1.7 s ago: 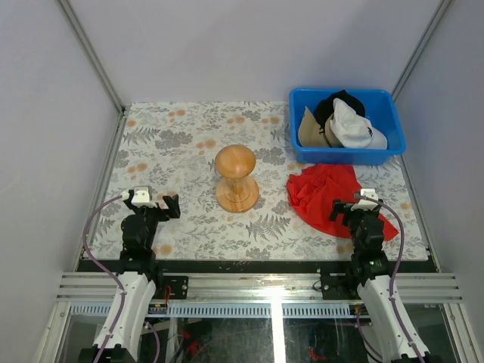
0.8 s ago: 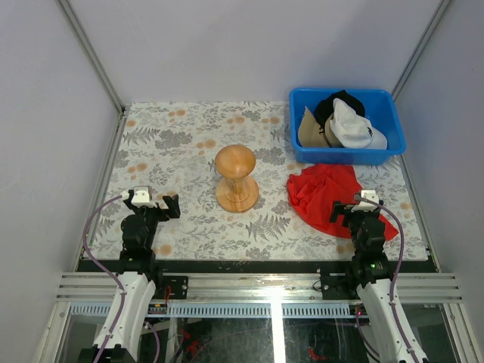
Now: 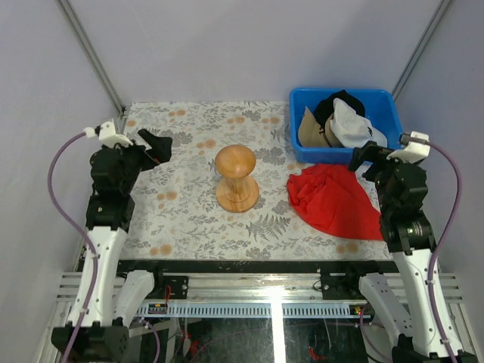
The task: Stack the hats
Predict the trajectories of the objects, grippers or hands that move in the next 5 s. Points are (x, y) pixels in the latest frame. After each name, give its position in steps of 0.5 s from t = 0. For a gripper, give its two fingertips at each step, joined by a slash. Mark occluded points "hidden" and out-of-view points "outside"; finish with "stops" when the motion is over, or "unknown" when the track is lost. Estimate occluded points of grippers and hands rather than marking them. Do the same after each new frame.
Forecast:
white baseball cap: (355, 127) (355, 128) (355, 129) (356, 124) (346, 109) (326, 104) (314, 119) (314, 130) (309, 142) (306, 149) (284, 124)
robot's left gripper: (148, 146)/(172, 138) (189, 171)/(206, 161) (183, 143)/(200, 135) (182, 135)/(200, 127) (221, 121)/(242, 117) (250, 111)/(271, 103) (279, 120)/(300, 111) (301, 119)/(322, 110) (308, 106)/(329, 96) (318, 105)/(320, 104) (285, 95)/(285, 95)
robot's right gripper: (355, 149)/(384, 156) (336, 130)/(361, 137) (338, 134)/(353, 136) (349, 122)/(349, 122) (359, 93)/(359, 93) (339, 93)/(339, 93) (329, 102)/(329, 102) (323, 113)/(323, 113) (312, 120)/(312, 120) (308, 124)/(308, 124) (311, 127)/(322, 126)

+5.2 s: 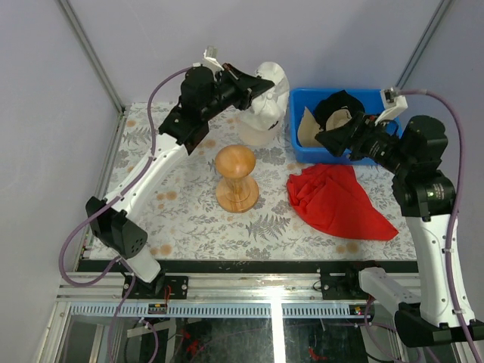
white baseball cap: (264, 105) (282, 95) (288, 92) (297, 90) (303, 88) (288, 81) (262, 88) (219, 134) (232, 155) (250, 167) (251, 173)
robot's left gripper: (269, 82)/(269, 82) (270, 58)/(270, 58) (284, 53)/(283, 52) (302, 50)/(302, 49) (299, 55)/(299, 54) (243, 75)/(241, 61) (166, 103)/(170, 79) (154, 148)/(163, 125) (155, 157)/(164, 134) (169, 170)/(178, 148) (184, 173)/(193, 152)
robot's right gripper: (316, 135)/(330, 134) (302, 151)/(305, 154) (310, 145)/(306, 145) (313, 138)/(308, 137) (312, 130)/(309, 129) (309, 120)/(309, 120) (294, 104)/(294, 104) (250, 133)/(250, 133) (255, 157)/(255, 157) (283, 183)/(283, 183) (289, 191)/(289, 192)

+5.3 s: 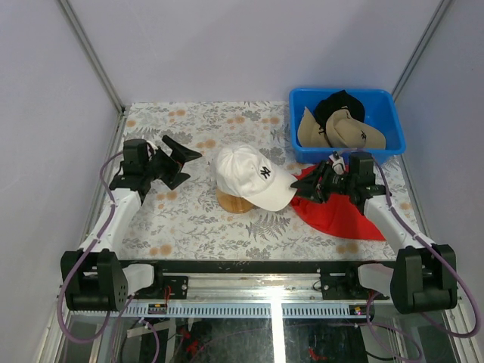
white baseball cap: (252, 176) (244, 175) stops
tan baseball cap: (352, 131) (352, 131) (352, 131) (352, 131) (352, 131) (352, 131) (353, 131) (354, 132) (356, 132) (354, 119) (341, 104)
robot's left gripper: (190, 174)/(200, 154) (190, 177)/(202, 159) (193, 167)/(206, 150) (204, 164)/(212, 156) (204, 174)/(210, 168) (195, 175)/(209, 162) (184, 156)/(200, 140) (185, 158)/(200, 142) (183, 159)/(199, 143) (200, 136)/(215, 124) (258, 138)/(281, 132)
robot's right gripper: (292, 185)/(295, 192) (303, 177)/(313, 185) (311, 171)/(322, 179) (320, 159)/(331, 167) (329, 131)/(341, 139) (342, 119)/(356, 127) (343, 120)/(356, 127) (324, 126)/(341, 128) (340, 128)/(347, 128) (353, 121)/(354, 121) (352, 102)/(352, 102)

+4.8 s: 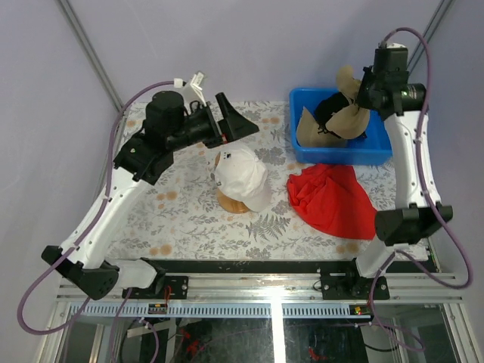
tan baseball cap: (350, 106) (330, 101) (331, 94) (332, 93) (331, 96) (316, 80) (302, 62) (297, 62) (296, 68) (282, 64) (264, 86)
robot's left gripper: (236, 133)/(256, 126) (282, 138)/(306, 132) (308, 130)/(326, 113) (316, 121)/(330, 103) (316, 110)/(316, 109) (300, 94)/(299, 93) (280, 75)/(280, 75) (282, 78)/(282, 77) (283, 79)/(282, 78) (201, 77)/(189, 55) (185, 145)/(190, 123)
robot's right gripper: (361, 101)/(361, 101) (339, 107)/(340, 108) (345, 103)/(346, 104) (345, 104)/(346, 105) (340, 107)/(348, 111) (333, 121)/(347, 122) (329, 115)/(329, 118) (325, 108)/(321, 109) (309, 96)/(307, 96) (311, 77)/(311, 77) (306, 88)/(306, 88)

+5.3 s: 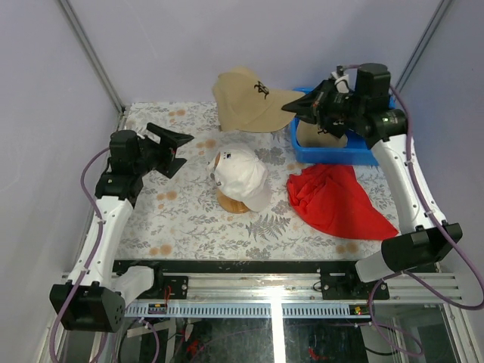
tan baseball cap: (253, 102) (239, 100) (239, 104) (240, 110) (239, 123) (235, 148) (242, 157) (243, 164) (245, 169) (247, 174) (247, 177)
robot's left gripper: (186, 158)/(191, 137) (185, 176)/(191, 161) (202, 173)/(209, 162) (206, 172)/(213, 163) (213, 164)/(213, 164) (212, 169)/(212, 169) (207, 173)/(207, 173) (208, 176)/(208, 176) (209, 179)/(209, 179) (210, 183)/(210, 183) (211, 185)/(211, 185)
robot's right gripper: (283, 109)/(283, 109) (273, 106)/(273, 106) (274, 115)/(274, 115) (274, 117)/(274, 117) (272, 126)/(272, 126) (265, 156)/(265, 156) (277, 161)/(277, 161) (275, 169)/(275, 169) (279, 173)/(279, 173) (281, 182)/(281, 182) (282, 188)/(282, 188)

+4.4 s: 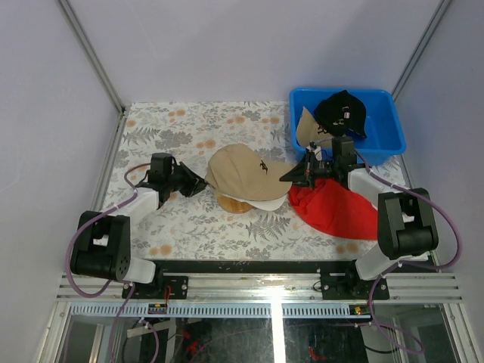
robot's left gripper: (209, 183)/(209, 183) (211, 185)/(211, 185) (209, 188)/(210, 188) (203, 193)/(209, 184) (199, 190)/(207, 177) (196, 166)/(200, 159) (199, 162)/(202, 157) (206, 163)/(211, 158) (216, 160)/(217, 158) (216, 164)/(216, 164) (212, 177)/(212, 177)
robot's right gripper: (281, 181)/(281, 181) (281, 187)/(281, 187) (283, 194)/(287, 201) (292, 182)/(300, 190) (303, 155)/(313, 162) (303, 149)/(313, 156) (302, 157)/(313, 164) (302, 160)/(312, 167) (302, 162)/(312, 169) (301, 179)/(311, 187) (300, 179)/(310, 187)

